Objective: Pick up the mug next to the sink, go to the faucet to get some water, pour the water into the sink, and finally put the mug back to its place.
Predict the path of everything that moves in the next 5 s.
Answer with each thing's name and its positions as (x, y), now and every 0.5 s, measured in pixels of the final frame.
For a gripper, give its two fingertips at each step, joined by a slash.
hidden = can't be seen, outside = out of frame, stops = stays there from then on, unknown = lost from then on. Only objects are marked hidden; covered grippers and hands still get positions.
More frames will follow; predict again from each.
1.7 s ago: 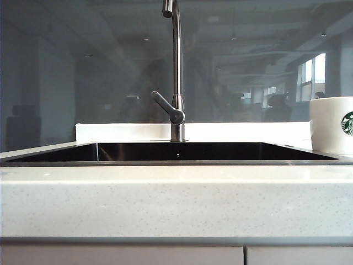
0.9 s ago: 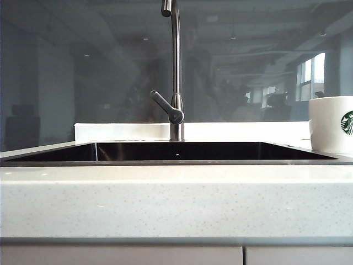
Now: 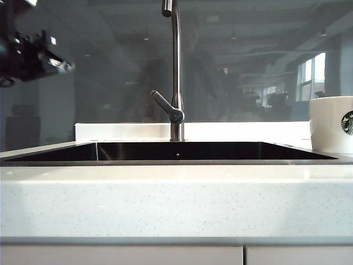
white Starbucks mug: (338, 125) (338, 124) (339, 123) (309, 102) (229, 58) (194, 56) (173, 49) (169, 36) stops
robot's left gripper: (71, 66)/(73, 65) (87, 89)/(89, 88) (92, 90)/(94, 90) (104, 108)/(106, 108) (138, 112)/(144, 109) (158, 102)/(165, 101) (164, 98)/(170, 96) (166, 93)/(170, 89) (167, 92)/(170, 88) (168, 93)/(171, 90) (166, 98)/(172, 97)
robot's right gripper: outside outside outside (350, 118)/(352, 118) (246, 65)/(247, 65) (214, 69)/(215, 70) (189, 50)/(191, 51) (190, 44)/(192, 44) stops

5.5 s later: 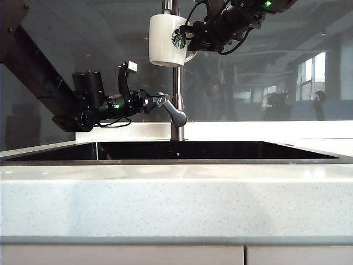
white Starbucks mug: (169, 40) (175, 51) (185, 67) (215, 94) (231, 103) (227, 94) (232, 87) (236, 80) (239, 78) (236, 88) (255, 102)
robot's left gripper: (161, 97)/(168, 97) (153, 93)/(163, 94) (142, 96)/(149, 96) (132, 98)/(135, 96) (132, 87)/(130, 84) (131, 88)/(129, 83) (130, 86)/(129, 82) stops
robot's right gripper: (190, 48)/(192, 48) (191, 48)/(192, 48) (206, 67)/(207, 66) (224, 83)/(225, 82) (230, 85)/(230, 84) (221, 72)/(221, 70) (222, 62)/(222, 60) (222, 58)/(221, 56) (224, 59)/(224, 57) (229, 65)/(229, 63) (259, 93)/(261, 92)

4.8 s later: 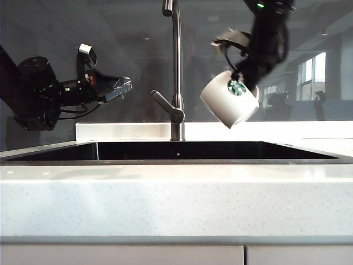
white Starbucks mug: (231, 99) (285, 105) (327, 112) (323, 122) (324, 125) stops
robot's left gripper: (131, 86)/(130, 81) (131, 85)/(129, 78) (131, 85)/(129, 78) (131, 84)/(130, 78) (132, 84)/(131, 78) (133, 87)/(132, 80) (134, 89)/(133, 81) (134, 89)/(133, 81) (135, 77)/(133, 65) (89, 17)/(102, 11) outside
robot's right gripper: (244, 90)/(245, 89) (314, 109)/(316, 108) outside (351, 121)/outside (352, 120)/outside outside outside outside stops

